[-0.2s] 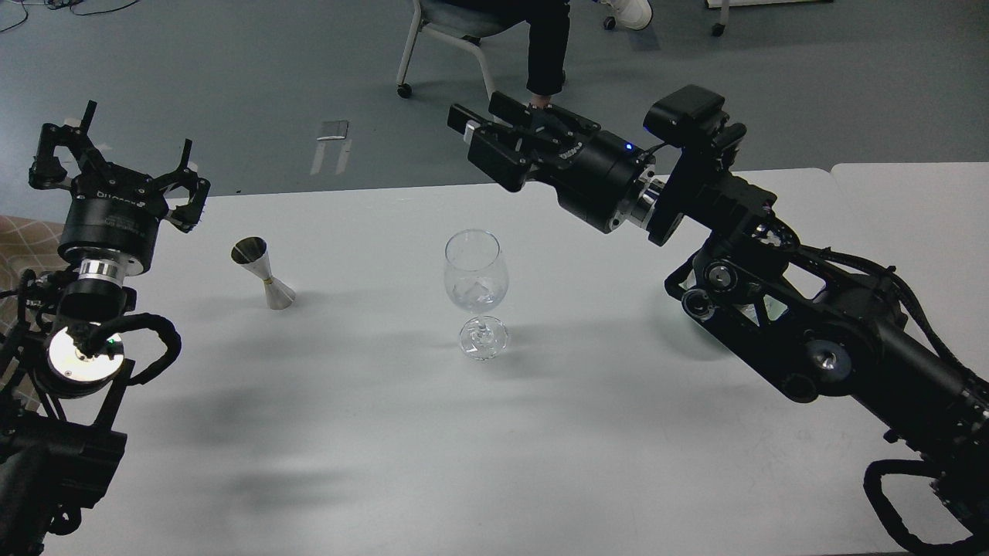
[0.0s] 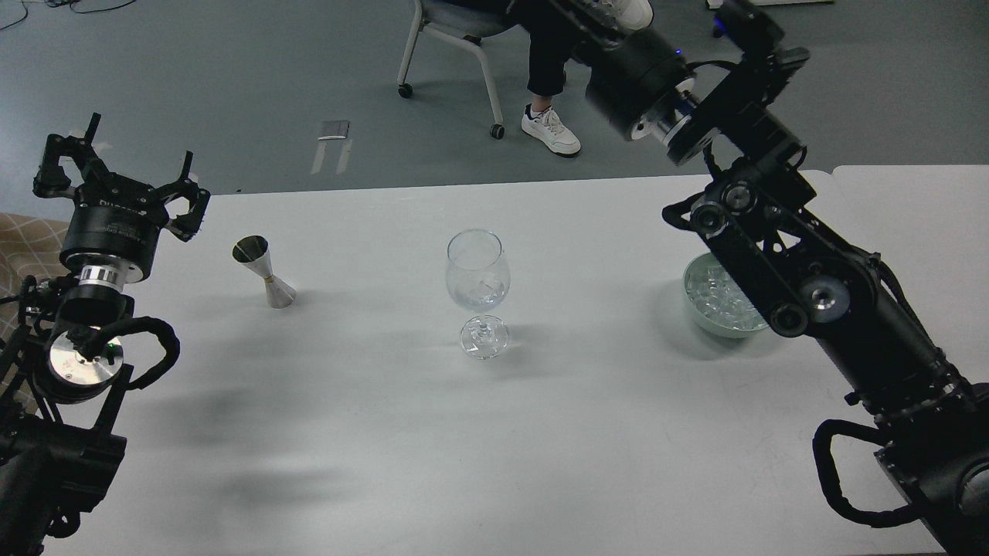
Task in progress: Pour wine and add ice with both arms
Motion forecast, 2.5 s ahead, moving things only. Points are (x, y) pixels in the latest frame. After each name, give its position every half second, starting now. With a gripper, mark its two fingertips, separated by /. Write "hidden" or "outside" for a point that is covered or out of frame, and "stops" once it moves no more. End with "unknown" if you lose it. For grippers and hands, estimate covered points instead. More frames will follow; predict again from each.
robot's left gripper: (96, 118)/(181, 151) (109, 93)/(193, 130) (181, 78)/(249, 121) (267, 66)/(331, 108) (270, 57)/(334, 100) unknown
robot's right gripper: outside outside outside outside/(661, 3) outside/(665, 11) unknown

